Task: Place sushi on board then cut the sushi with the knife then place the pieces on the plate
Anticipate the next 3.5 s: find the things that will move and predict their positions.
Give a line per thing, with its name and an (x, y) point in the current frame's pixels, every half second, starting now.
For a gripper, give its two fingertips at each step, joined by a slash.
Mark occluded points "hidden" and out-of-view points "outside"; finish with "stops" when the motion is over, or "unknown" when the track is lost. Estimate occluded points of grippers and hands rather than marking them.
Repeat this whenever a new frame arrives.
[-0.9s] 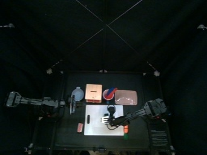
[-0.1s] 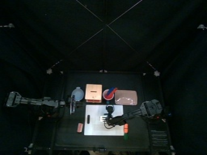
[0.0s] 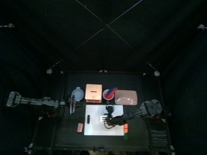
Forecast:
robot's right gripper: (102, 118)/(108, 118) (103, 117)/(109, 117) (106, 109)/(111, 106) (111, 97)/(114, 93) (114, 90)/(117, 86) (113, 87)/(116, 83) (113, 89)/(115, 86) (112, 92)/(114, 89)

